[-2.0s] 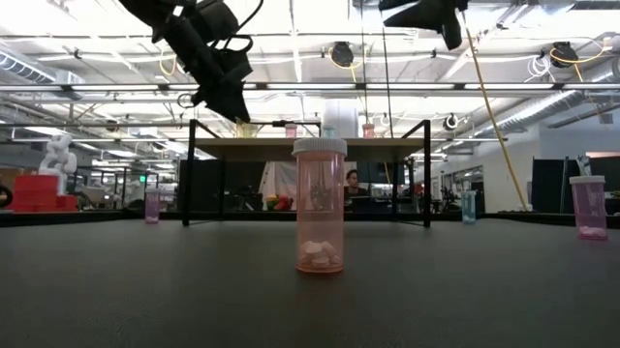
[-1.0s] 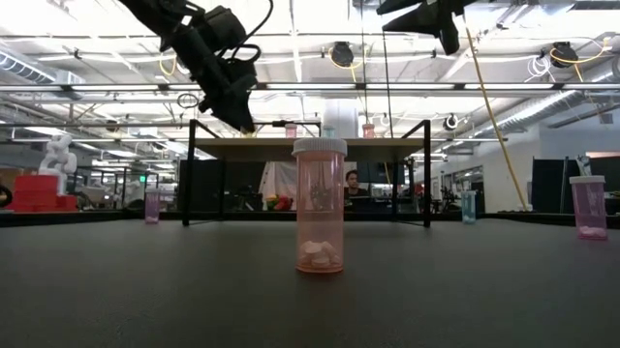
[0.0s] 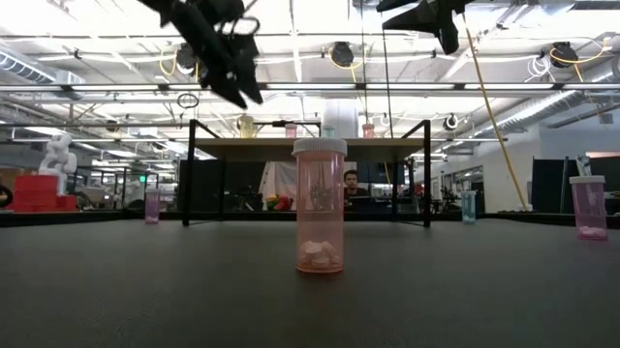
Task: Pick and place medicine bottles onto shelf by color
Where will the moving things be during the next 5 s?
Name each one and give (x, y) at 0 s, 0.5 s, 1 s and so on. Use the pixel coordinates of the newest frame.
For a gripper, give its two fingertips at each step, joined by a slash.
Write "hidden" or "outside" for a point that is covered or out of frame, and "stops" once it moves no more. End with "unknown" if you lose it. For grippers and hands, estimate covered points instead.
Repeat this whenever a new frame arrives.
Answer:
left gripper: (245, 109)/(262, 103) (200, 95)/(219, 90) (164, 134)/(184, 130) (143, 182)/(165, 178) (141, 201)/(165, 198) (150, 198)/(169, 197) (148, 197)/(164, 195) (143, 199)/(158, 198) (143, 195)/(156, 196) (143, 170)/(155, 170) (133, 177)/(148, 176)

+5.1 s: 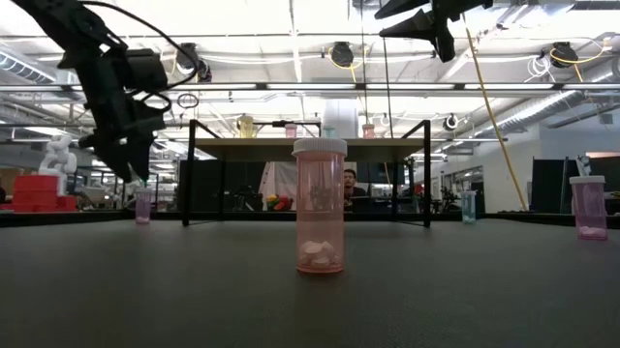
left gripper: (130, 183)/(146, 182) (131, 189)/(147, 188) (135, 189)/(150, 187) (132, 197)/(147, 195) (132, 199)/(146, 197) (131, 200)/(145, 198) (131, 200)/(145, 198) (131, 200)/(145, 198) (131, 200)/(145, 198) (135, 198)/(149, 196) (137, 198)/(148, 197)

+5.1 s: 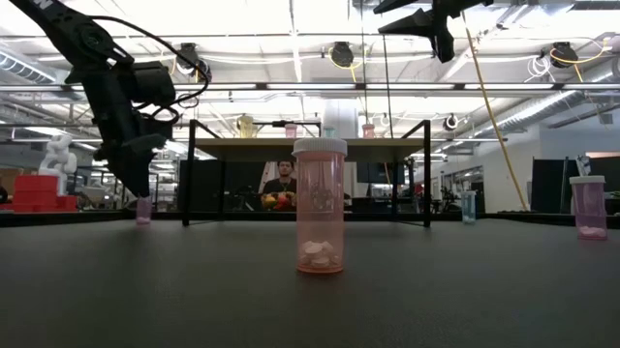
purple pill bottle: (144, 206) (142, 207) (142, 199) (134, 177) (175, 101) (240, 56) (286, 85) (292, 115) (290, 124) stops
left gripper: (138, 198)/(148, 197) (137, 198)/(147, 197) (137, 190)/(148, 189) (129, 163)/(140, 162) (168, 93)/(180, 87) (231, 51)/(242, 42) (278, 79)/(289, 72) (284, 107)/(295, 103) (283, 117)/(294, 113) (284, 125)/(294, 122) (281, 130)/(292, 127)
right gripper: (377, 31)/(373, 13) (377, 32)/(373, 13) (379, 34)/(375, 14) (381, 37)/(377, 17) (381, 33)/(378, 14) (387, 36)/(385, 17) (399, 42)/(398, 24) (406, 49)/(404, 32) (408, 47)/(406, 32) (410, 40)/(408, 23) (413, 34)/(411, 15)

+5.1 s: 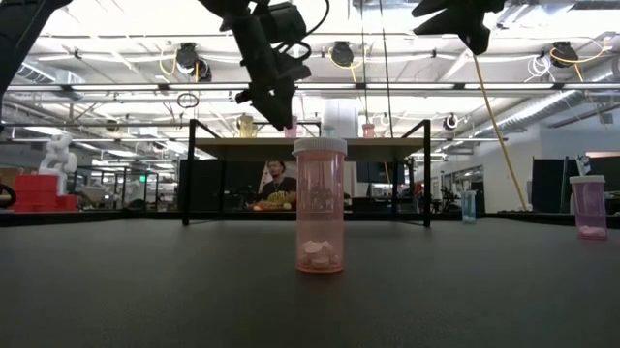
left gripper: (281, 131)/(292, 129) (275, 128)/(290, 124) (268, 124)/(288, 120) outside outside outside outside outside outside outside outside
right gripper: (414, 33)/(412, 14) (413, 33)/(411, 14) (413, 34)/(411, 15) (410, 40)/(409, 22) (407, 46)/(408, 29) (410, 12)/(412, 6) outside outside outside outside outside

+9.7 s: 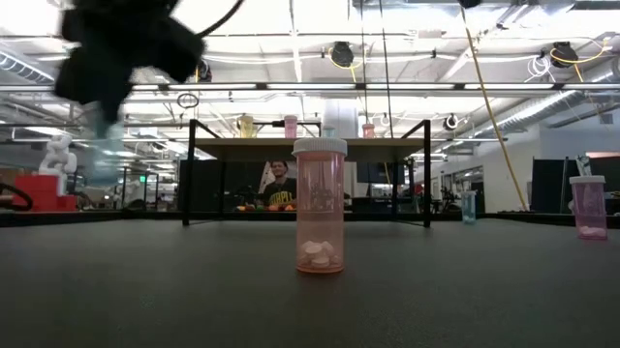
blue pill bottle: (103, 148) (263, 82) (315, 87) (315, 94) (330, 85) (327, 58) (325, 30) (326, 26) (326, 25) (335, 10) (341, 1)
left gripper: (99, 135)/(113, 123) (252, 78)/(268, 66) (304, 82)/(320, 74) (306, 87)/(317, 83) (323, 76)/(328, 79) (319, 50)/(325, 50) (316, 24)/(322, 21) (317, 22)/(323, 11) (313, 20)/(325, 9) outside outside
right gripper: outside outside outside (423, 15)/(419, 0) (397, 41)/(390, 28) (366, 44)/(359, 29) (335, 47)/(327, 31) (330, 40)/(325, 23) (330, 36)/(325, 21) (334, 17)/(330, 7) (338, 2)/(334, 0)

